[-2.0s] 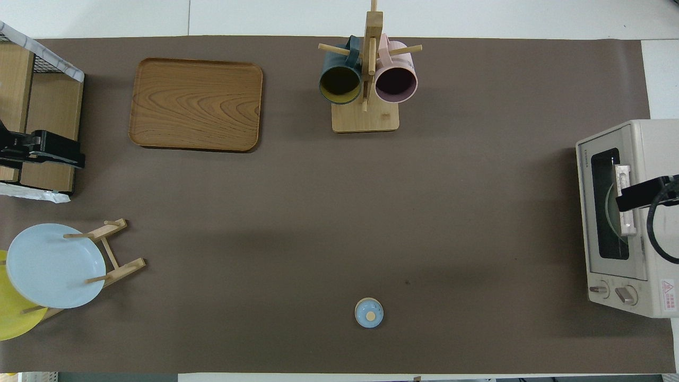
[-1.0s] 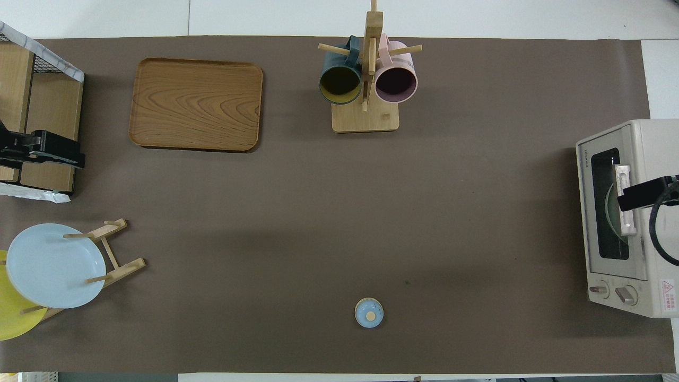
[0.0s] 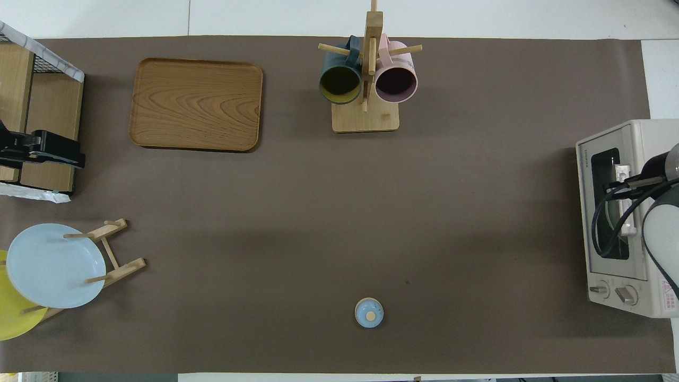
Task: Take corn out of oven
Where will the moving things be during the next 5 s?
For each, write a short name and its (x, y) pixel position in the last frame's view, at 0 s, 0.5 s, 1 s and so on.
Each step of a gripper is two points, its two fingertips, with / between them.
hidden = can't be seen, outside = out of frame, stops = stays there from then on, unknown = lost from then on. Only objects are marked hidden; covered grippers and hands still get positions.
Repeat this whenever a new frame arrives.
toaster oven door: (612, 201) (612, 201) (612, 201) (603, 201) (579, 204) (567, 205) (558, 207) (551, 208) stops
light green plate: (634, 209) (634, 209) (634, 209) (634, 209) hidden hidden hidden hidden hidden (605, 209) (604, 208)
yellow corn cob: hidden hidden hidden (632, 206) hidden hidden hidden hidden hidden (605, 209) (604, 208)
robot's right gripper: (620, 194)/(620, 194) (630, 198)/(630, 198) (628, 198)/(627, 198) (618, 198)/(618, 198) (570, 199)/(570, 199) (532, 197)/(532, 197) (521, 199)/(520, 199) (507, 201)/(507, 201) (503, 191)/(500, 192) (571, 207)/(551, 206) (566, 222)/(549, 221)

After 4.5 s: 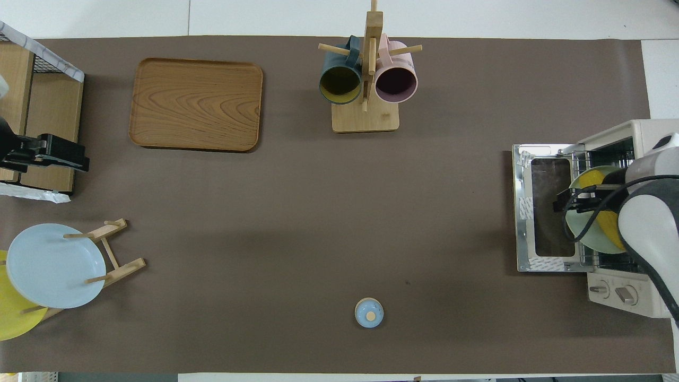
light green plate: (605, 209) (604, 208) (604, 208) (602, 208) (601, 209) (601, 209) hidden hidden (373, 221) stops
yellow corn cob: (605, 209) (604, 208) (604, 208) (603, 208) (604, 208) (605, 208) hidden hidden (384, 226) (379, 225) (378, 227)
robot's left gripper: (81, 163)/(22, 164) (81, 163)/(22, 164) (81, 163)/(22, 164) (82, 163)/(23, 164) (83, 164)/(24, 166) (83, 165)/(24, 166) (82, 165)/(23, 167) (82, 164)/(23, 166) (81, 166)/(22, 167) (85, 164)/(28, 166) (135, 173)/(81, 170)
robot's right gripper: (571, 207)/(551, 206) (566, 222)/(549, 221) (575, 218)/(556, 219) (572, 220)/(554, 221) (569, 222)/(566, 222) (555, 212)/(554, 212) (477, 199)/(476, 199) (370, 220)/(369, 220) (337, 224)/(335, 223) (349, 213)/(326, 210) (424, 203)/(423, 203)

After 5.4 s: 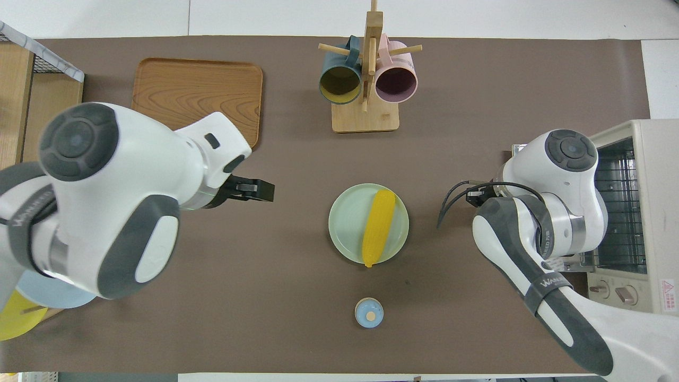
toaster oven door: (551, 208) (551, 208) (551, 208) (554, 207) (601, 202) (612, 201) stops
yellow corn cob: (378, 227) (378, 227) (378, 227) (378, 227) (365, 218) (316, 190) (192, 108) (188, 98) (184, 95) stops
robot's left gripper: (260, 191)/(212, 187) (355, 210)/(315, 202) (391, 214)/(354, 207) (395, 226)/(361, 218) (371, 207)/(350, 204) (265, 145)/(242, 146) (203, 100)/(183, 102) (197, 89)/(178, 92) (198, 88)/(169, 90) (150, 81)/(109, 86) (76, 128)/(20, 136)
robot's right gripper: (481, 209)/(481, 208) (504, 209)/(504, 209) (510, 210)/(510, 210) (523, 208)/(519, 209) (610, 201)/(603, 202) (629, 202)/(618, 203) (643, 197)/(609, 200) (655, 199)/(598, 202) (650, 200)/(594, 203) (647, 186)/(590, 190) (661, 180)/(603, 183)

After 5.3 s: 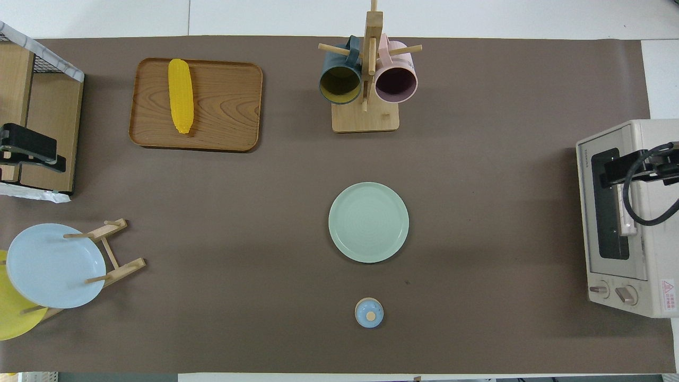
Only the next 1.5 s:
robot's left gripper: (57, 164)/outside (74, 167)/(16, 177) (83, 164)/(25, 170) (84, 159)/(26, 165)

